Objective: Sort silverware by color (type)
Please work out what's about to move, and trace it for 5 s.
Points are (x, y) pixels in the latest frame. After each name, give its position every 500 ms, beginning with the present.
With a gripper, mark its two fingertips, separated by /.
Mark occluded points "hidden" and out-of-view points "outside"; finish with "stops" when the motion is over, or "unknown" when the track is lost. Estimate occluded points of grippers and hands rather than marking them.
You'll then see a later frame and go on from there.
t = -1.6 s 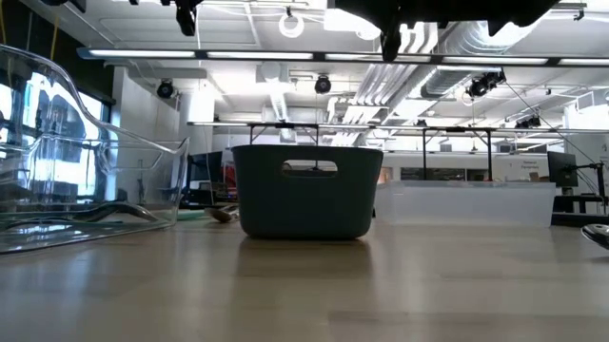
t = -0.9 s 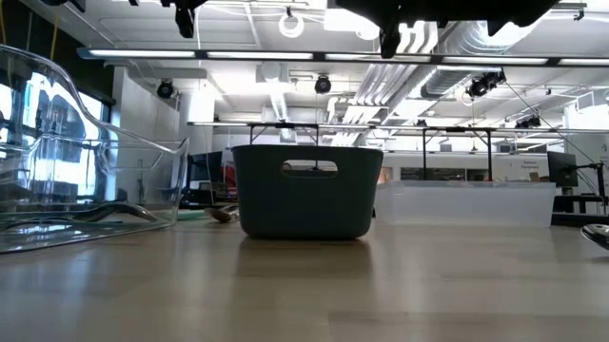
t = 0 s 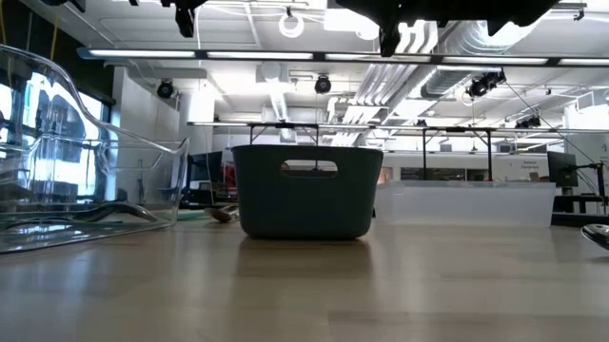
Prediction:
green-handled spoon: (211, 213) (211, 213) (211, 213) (211, 213) (211, 213) (211, 213) (211, 213) (211, 213) (212, 209) (221, 170) (241, 70)
robot's left gripper: outside outside (239, 4)/outside (242, 23)/(243, 3) (228, 136)/(238, 132) (211, 199)/(221, 200) (215, 204)/(225, 204) (209, 214)/(220, 215) (212, 222)/(213, 222) (230, 177)/(231, 177) (259, 56)/(259, 55)
robot's right gripper: outside outside outside outside (337, 2)/(337, 2) (337, 4)/(337, 4) (337, 11)/(337, 11) stops

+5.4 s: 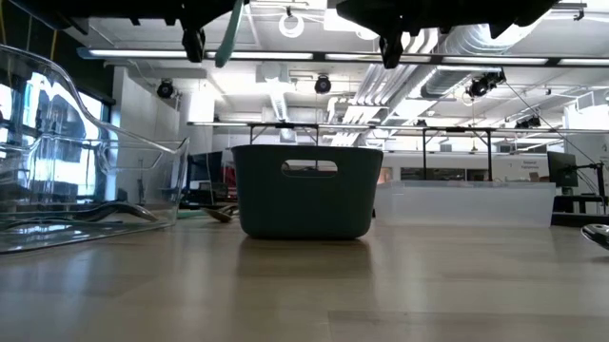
green-handled spoon: (234, 21) (247, 28) (260, 35) (272, 32) (283, 27) (298, 25) (318, 27) (339, 29) (346, 29) (336, 30) (311, 90)
robot's left gripper: outside outside (266, 11)/(266, 10) outside outside outside (287, 8)/outside (217, 0)/outside (208, 8)/(207, 7) (210, 11)/(210, 11) (211, 3)/(211, 3)
robot's right gripper: (338, 12)/(338, 12) (338, 12)/(338, 12) (313, 3)/(314, 14) (285, 7)/(290, 27) outside/(286, 19) (284, 7)/(285, 11) (295, 9)/(296, 13) (340, 25)/(340, 28) (336, 11)/(336, 15) (333, 7)/(333, 11) (298, 87)/(300, 90)

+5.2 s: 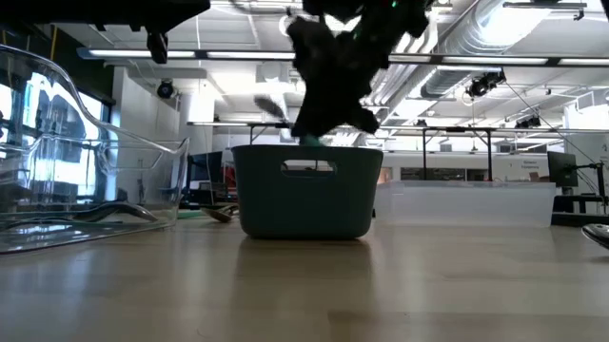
green-handled spoon: (297, 129) (299, 165) hidden hidden hidden hidden hidden hidden hidden hidden hidden
robot's right gripper: (300, 137)/(302, 139) (304, 174)/(308, 177) (308, 193)/(311, 195) (306, 205)/(312, 210) (304, 203)/(312, 209) (304, 201)/(312, 207) (303, 199)/(313, 207) (295, 193)/(319, 212) (320, 125)/(335, 142) (374, 39)/(383, 54) (433, 48)/(439, 64)

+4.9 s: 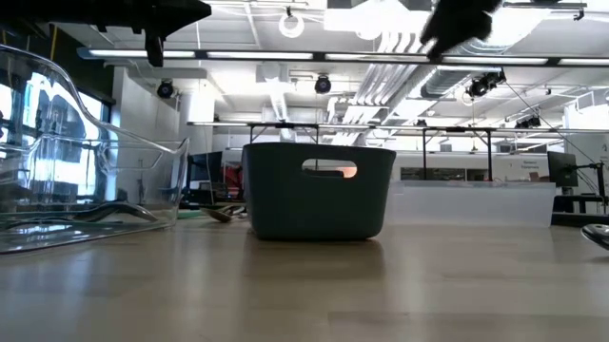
robot's left gripper: (212, 11)/(212, 11) (212, 9)/(212, 9) (212, 6)/(212, 6) (212, 4)/(212, 4) (212, 5)/(212, 5) (213, 22)/(212, 8) (215, 40)/(219, 24) (213, 122)/(224, 117) (216, 194)/(227, 193) (213, 215)/(225, 216) (216, 216)/(217, 216)
robot's right gripper: (424, 45)/(430, 58) outside/(402, 18) outside/(393, 7) outside outside outside outside outside (400, 18)/(400, 18) (402, 29)/(402, 29) (402, 31)/(402, 31)

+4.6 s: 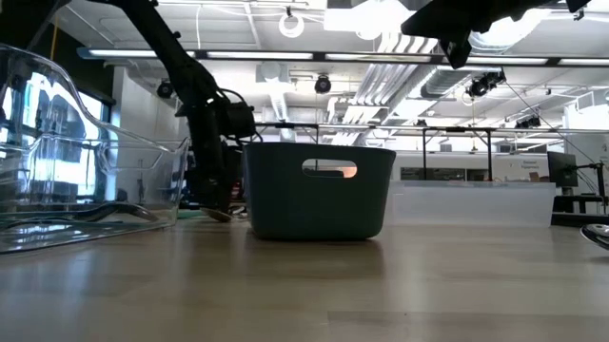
green-handled spoon: (207, 214) (209, 212) (222, 171) (222, 85) (198, 27) (187, 14) (208, 15) (242, 17) (276, 18) (286, 16) (288, 11)
robot's left gripper: (214, 215)/(225, 216) (216, 216)/(217, 217) (230, 182)/(231, 182) (250, 75)/(250, 75) outside outside outside outside outside outside outside
robot's right gripper: (402, 31)/(402, 31) (402, 31)/(402, 31) (402, 31)/(402, 31) (402, 30)/(402, 30) (398, 17)/(398, 17) (399, 14)/(399, 14) (399, 14)/(399, 14) (398, 13)/(398, 13) outside outside/(301, 12) outside/(285, 14)

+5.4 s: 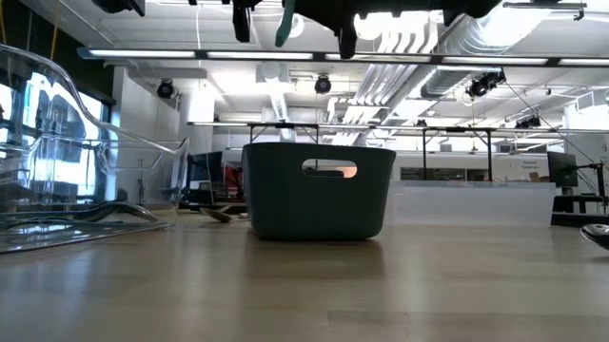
green-handled spoon: (288, 10) (288, 9) (294, 10) (324, 16) (354, 23) (369, 17) (345, 36) (312, 115) (306, 161) hidden hidden
robot's right gripper: outside/(284, 1) outside outside (321, 9)/(321, 13) (362, 17)/(362, 22) (361, 13)/(361, 18) (330, 13)/(330, 19) (300, 137)/(303, 141) (304, 187)/(307, 190) (301, 188)/(310, 197) (303, 135)/(309, 146)

